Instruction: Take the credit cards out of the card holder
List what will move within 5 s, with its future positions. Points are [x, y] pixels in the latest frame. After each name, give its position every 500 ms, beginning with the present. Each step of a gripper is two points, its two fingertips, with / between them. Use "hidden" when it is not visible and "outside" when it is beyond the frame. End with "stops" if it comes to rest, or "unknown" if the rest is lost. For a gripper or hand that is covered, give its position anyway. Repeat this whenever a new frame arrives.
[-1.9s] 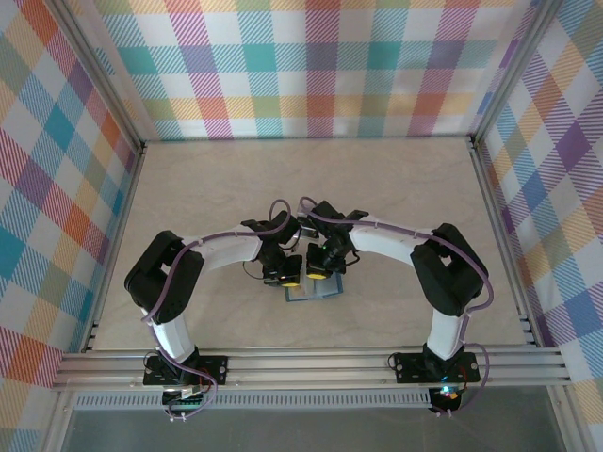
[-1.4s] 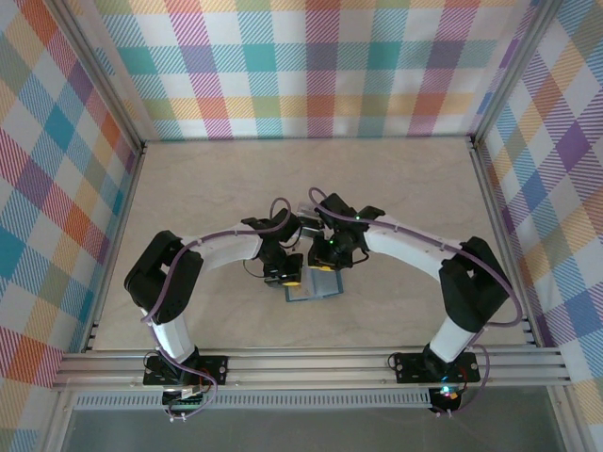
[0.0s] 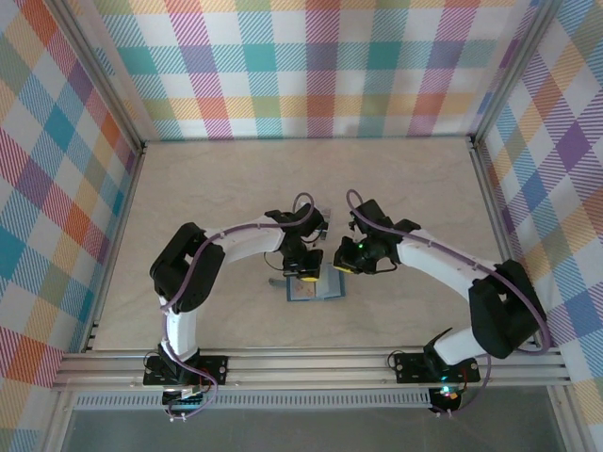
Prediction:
robot's left gripper: [319, 278]/[319, 278] [322, 280]/[323, 280] [323, 280]/[323, 280] [315, 271]/[316, 271] [295, 280]/[295, 280] [292, 281]/[292, 281] [293, 282]/[293, 282] [293, 282]/[293, 282] [300, 280]/[300, 280] stops
robot's right gripper: [337, 263]/[340, 264] [334, 272]/[336, 273] [325, 281]/[325, 282] [324, 283]/[325, 283] [315, 273]/[318, 275] [309, 274]/[313, 276] [310, 275]/[315, 277] [314, 273]/[320, 275] stops

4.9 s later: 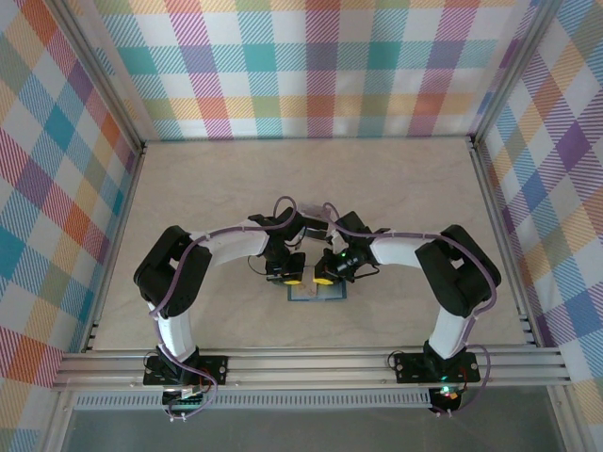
white patterned credit card: [307, 282] [319, 282] [327, 275] [328, 254] [324, 228] [319, 208] [319, 203] [318, 203] [317, 206] stops
robot's left gripper: [300, 279]/[300, 279] [300, 279]/[300, 279] [299, 279]/[299, 279] [305, 281]/[305, 281] [293, 275]/[293, 275] [277, 277]/[277, 277] [273, 280]/[273, 280] [273, 280]/[273, 280] [273, 281]/[273, 281] [273, 281]/[274, 281] [276, 277]/[276, 277]
robot's right gripper: [315, 278]/[317, 278] [330, 278]/[330, 278] [338, 270]/[338, 270] [339, 247]/[339, 247] [330, 221]/[330, 220] [324, 202]/[324, 202] [324, 195]/[324, 194] [322, 197]/[322, 197] [322, 202]/[322, 202] [319, 199]/[319, 192] [315, 192]/[321, 181]

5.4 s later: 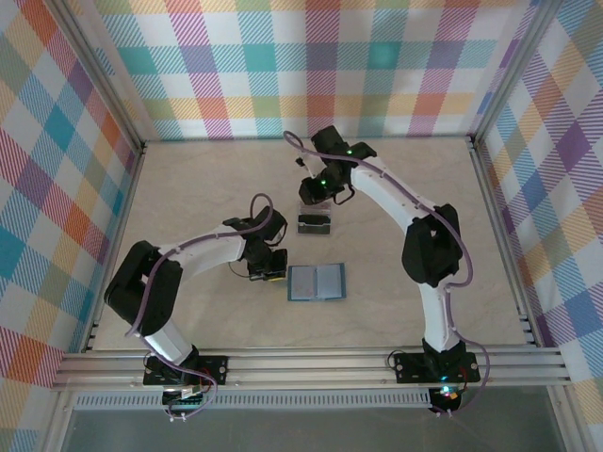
robot's right gripper: [307, 197]/[313, 194] [307, 213]/[315, 212] [306, 204]/[316, 202] [307, 210]/[316, 208] [310, 210]/[320, 208] [308, 206]/[319, 204] [310, 208]/[319, 207] [304, 261]/[311, 261] [289, 279]/[295, 279] [292, 284]/[299, 285] [302, 284]/[315, 282]

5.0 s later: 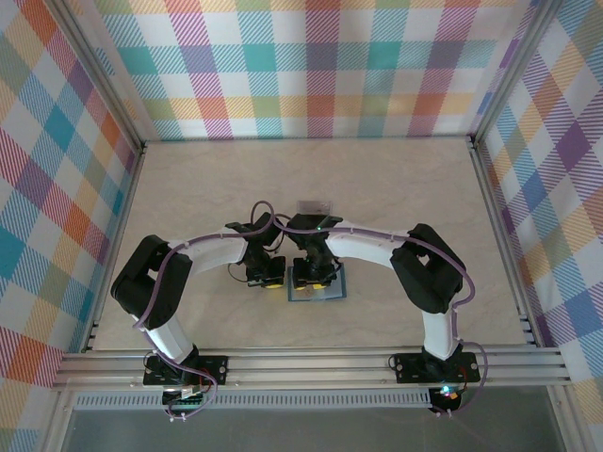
robot's left gripper: [283, 282]/[283, 282] [283, 283]/[283, 282] [283, 282]/[283, 282] [291, 277]/[291, 277] [295, 280]/[295, 280] [294, 281]/[294, 281] [294, 281]/[294, 281] [297, 278]/[297, 278] stops
robot's right gripper: [302, 284]/[316, 282] [320, 280]/[336, 277] [335, 281]/[351, 277] [337, 273]/[348, 271] [309, 269]/[315, 269] [308, 279]/[313, 279] [310, 279]/[318, 279] [309, 276]/[319, 276] [313, 279]/[319, 280] stops

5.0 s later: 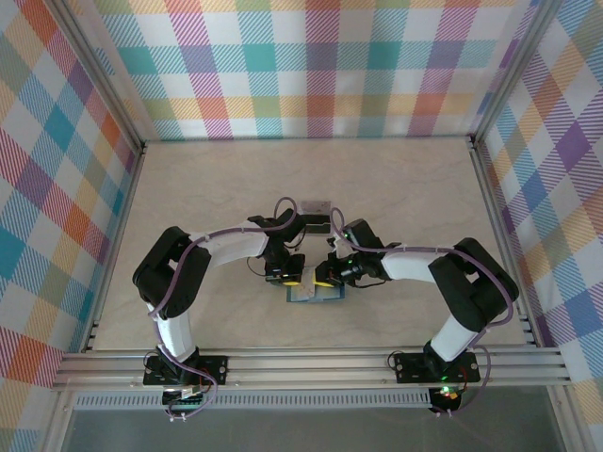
white patterned credit card: [306, 282] [318, 283] [328, 273] [326, 249] [324, 224] [321, 210] [317, 204] stops
robot's left gripper: [300, 281]/[300, 281] [299, 281]/[299, 281] [295, 274]/[295, 274] [290, 253]/[290, 254] [278, 253]/[278, 253] [272, 259]/[272, 259] [272, 259]/[272, 259] [272, 262]/[273, 262] [273, 261]/[273, 261] [273, 261]/[273, 261] [250, 252]/[278, 252]
robot's right gripper: [314, 278]/[315, 278] [328, 278]/[328, 278] [336, 268]/[337, 268] [337, 238]/[337, 238] [336, 216]/[336, 215] [327, 202]/[327, 202] [324, 196]/[324, 196] [322, 196]/[322, 196] [322, 200]/[322, 199] [318, 193]/[318, 185] [332, 202]/[346, 173]

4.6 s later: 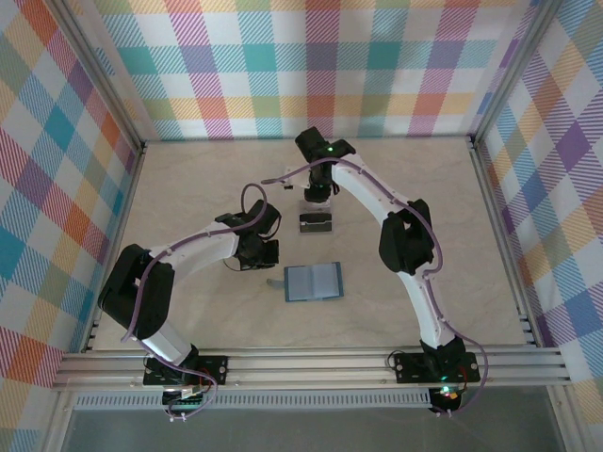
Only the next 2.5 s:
robot's left gripper: [272, 260]/[272, 260] [244, 248]/[276, 247] [199, 225]/[232, 223] [183, 228]/[215, 223] [194, 222]/[225, 221] [195, 219]/[226, 219]
robot's right gripper: [317, 193]/[318, 182] [341, 200]/[360, 173] [402, 225]/[435, 222] [412, 214]/[444, 218] [403, 216]/[435, 217] [403, 214]/[435, 216]

